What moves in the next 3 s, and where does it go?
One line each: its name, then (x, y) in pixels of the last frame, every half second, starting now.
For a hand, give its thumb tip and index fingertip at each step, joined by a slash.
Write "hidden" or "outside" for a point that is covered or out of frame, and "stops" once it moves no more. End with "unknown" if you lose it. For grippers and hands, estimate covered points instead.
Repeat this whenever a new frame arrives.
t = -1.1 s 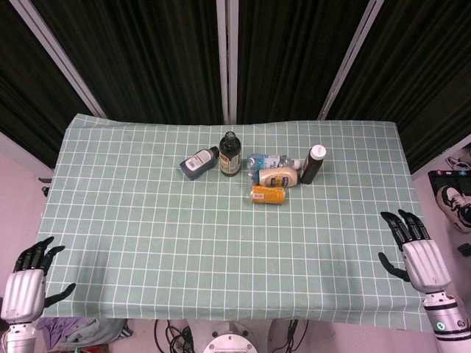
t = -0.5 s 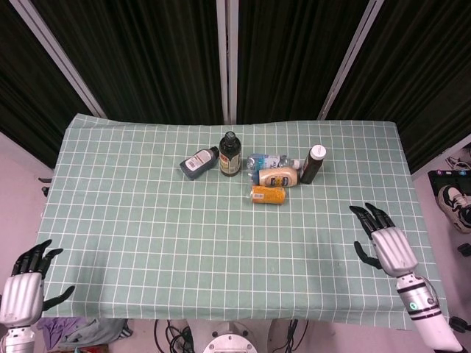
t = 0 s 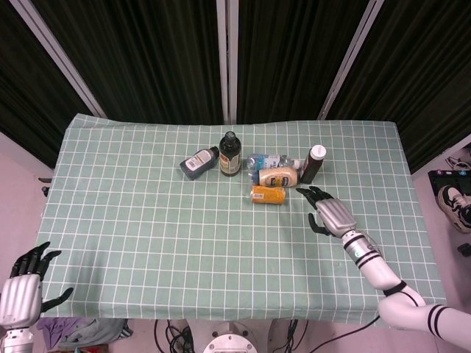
orange drink can: (268, 195) (261, 195) (246, 199) (233, 203) (234, 202) (230, 205) (220, 213)
left robot hand: (72, 288)/(61, 252) (72, 287)/(61, 250) (70, 289)/(58, 252) (66, 292)/(54, 255) (61, 297)/(46, 261) (53, 302)/(37, 267) (55, 302)/(39, 266)
right robot hand: (310, 213)/(297, 189) (291, 208)/(277, 186) (276, 218)/(259, 196) (262, 228)/(241, 204) (244, 209)/(224, 189) (227, 208)/(206, 190) (227, 218)/(204, 203)

